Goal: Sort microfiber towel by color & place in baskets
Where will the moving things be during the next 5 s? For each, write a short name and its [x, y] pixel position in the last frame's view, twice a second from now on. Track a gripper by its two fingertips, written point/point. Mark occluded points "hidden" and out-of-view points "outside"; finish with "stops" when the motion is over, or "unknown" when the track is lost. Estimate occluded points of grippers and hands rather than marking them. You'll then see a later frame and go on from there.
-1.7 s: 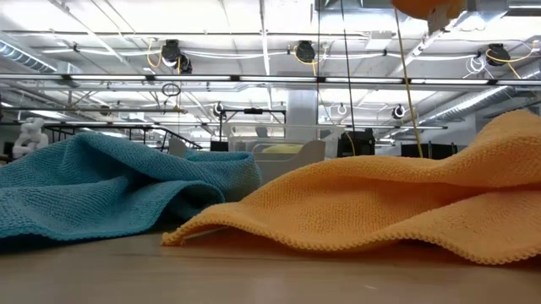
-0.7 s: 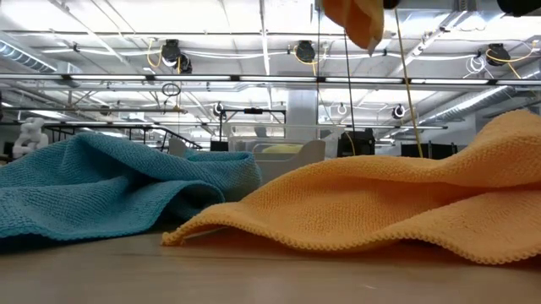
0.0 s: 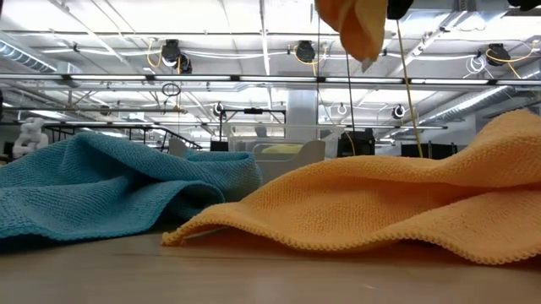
orange microfiber towel: [353, 12] [341, 15] [336, 16] [336, 13] [335, 17] [338, 19] [314, 37] [287, 69] [260, 101] [243, 123] [243, 133]
robot's left gripper: outside outside outside outside outside outside [240, 9]/[247, 3] [191, 42]/[204, 49] [195, 50]/[206, 57] [234, 55]/[232, 57] [247, 99]/[243, 103]
robot's right gripper: outside outside outside outside outside outside [312, 1]/[312, 1] [282, 54]/[282, 55] [252, 94]/[252, 94] [243, 132]/[245, 133] [243, 135]/[250, 140]

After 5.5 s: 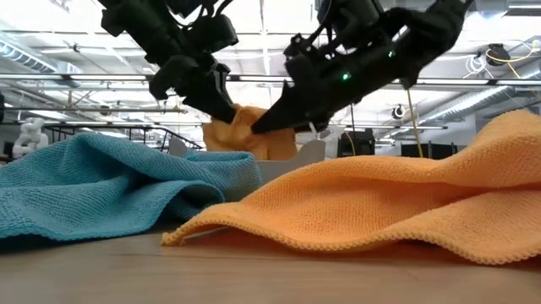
orange microfiber towel: [249, 144] [254, 146] [251, 152] [249, 158] [249, 163] [249, 170] [249, 167] [249, 168] stops
orange microfiber towel: [406, 201] [406, 201] [406, 201] [406, 201] [406, 201] [406, 201] [405, 202] [402, 205] [399, 208] [394, 212] [385, 214]
robot's left gripper: [241, 123]/[240, 124] [239, 128]/[238, 129] [240, 129]/[238, 129] [248, 109]/[248, 112] [248, 144]/[247, 144] [241, 167]/[241, 168] [254, 127]/[254, 127] [257, 172]/[256, 172] [257, 144]/[256, 144] [255, 101]/[254, 101] [260, 89]/[259, 88]
robot's right gripper: [256, 126]/[262, 130] [269, 96]/[272, 100] [256, 139]/[257, 139] [257, 147]/[257, 147] [271, 108]/[271, 108] [280, 111]/[280, 111] [305, 115]/[305, 115] [394, 86]/[394, 86] [454, 90]/[445, 98] [486, 237]/[442, 234] [467, 239]/[464, 238]

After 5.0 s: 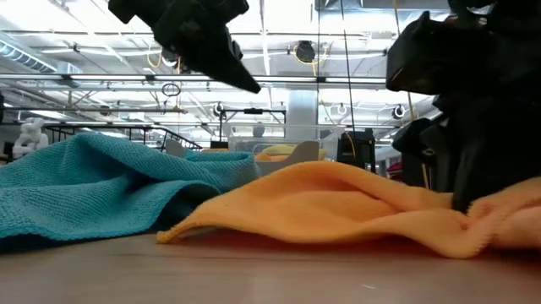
orange microfiber towel: [385, 214] [391, 99] [381, 17] [362, 18] [341, 19] [329, 15] [327, 12] [333, 11] [337, 17] [336, 32] [341, 22]
robot's left gripper: [260, 89]/[259, 88] [287, 34]/[287, 33] outside outside outside outside outside outside outside outside outside
robot's right gripper: [467, 239]/[464, 238] [415, 14]/[413, 16] outside outside outside outside outside outside outside outside outside

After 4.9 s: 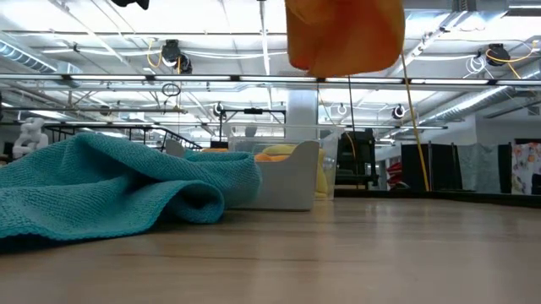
orange microfiber towel: [343, 25] [333, 7] [345, 5] [326, 15] [345, 30] [320, 15] [300, 4] [295, 5] [296, 14] [300, 25] [296, 20]
robot's right gripper: outside outside outside outside outside outside outside outside outside outside [359, 6]/[350, 11]

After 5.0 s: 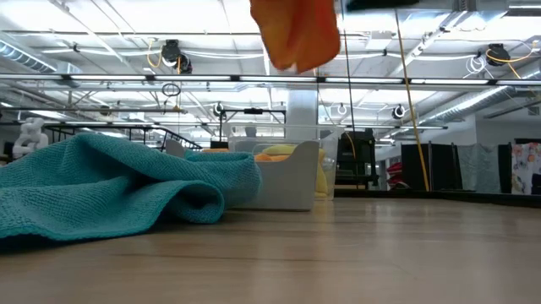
orange microfiber towel: [296, 20] [277, 21] [254, 23] [254, 32] [263, 44] [269, 44] [276, 40] [285, 37] [294, 35] [304, 34] [309, 34]
robot's right gripper: [359, 6]/[350, 11] outside outside outside/[256, 30] [273, 19]/[284, 40] [269, 20]/[283, 37] [279, 28]/[280, 29] [299, 16]/[299, 16] [318, 12]/[318, 12] [311, 17]/[311, 17] [310, 4]/[310, 4]

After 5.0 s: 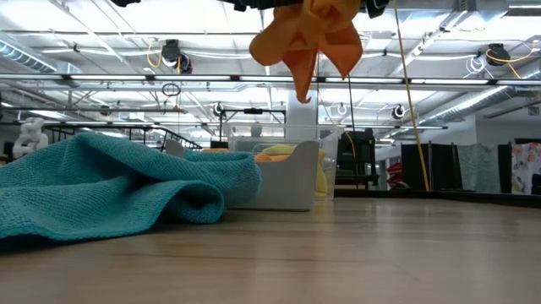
orange microfiber towel: [309, 34] [296, 25] [281, 19] [287, 19] [292, 17] [296, 15] [299, 12] [303, 8] [306, 7] [299, 19] [276, 61]
robot's left gripper: outside outside outside outside outside outside outside outside outside outside [247, 39]/[245, 53]
robot's right gripper: [310, 4]/[310, 4] [319, 16]/[324, 22] outside/[339, 11] outside outside outside outside outside outside [305, 9]/[306, 9] [281, 72]/[282, 73]

